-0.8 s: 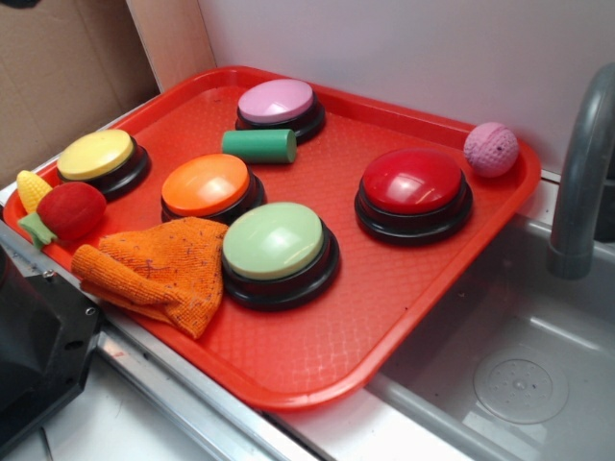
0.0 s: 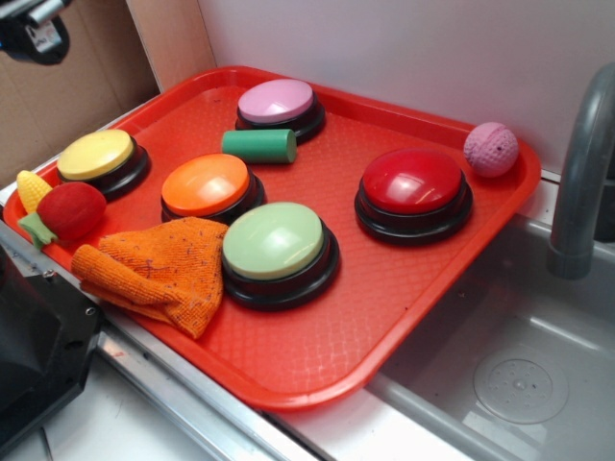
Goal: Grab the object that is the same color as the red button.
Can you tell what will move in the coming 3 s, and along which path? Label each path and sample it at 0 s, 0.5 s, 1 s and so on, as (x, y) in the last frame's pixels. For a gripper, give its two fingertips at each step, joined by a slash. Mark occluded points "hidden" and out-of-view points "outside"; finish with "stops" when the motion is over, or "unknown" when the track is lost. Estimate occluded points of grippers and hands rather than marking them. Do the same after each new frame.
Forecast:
red plush radish with green leaves: (65, 214) (65, 214) (65, 214) (65, 214) (67, 215) (80, 178) (124, 105)
robot's right gripper: outside/(49, 51) (26, 104)/(82, 114) (43, 166)/(98, 175) (44, 197)/(99, 209) (55, 214)/(103, 223) (67, 205)/(104, 210) (133, 115)/(166, 117)

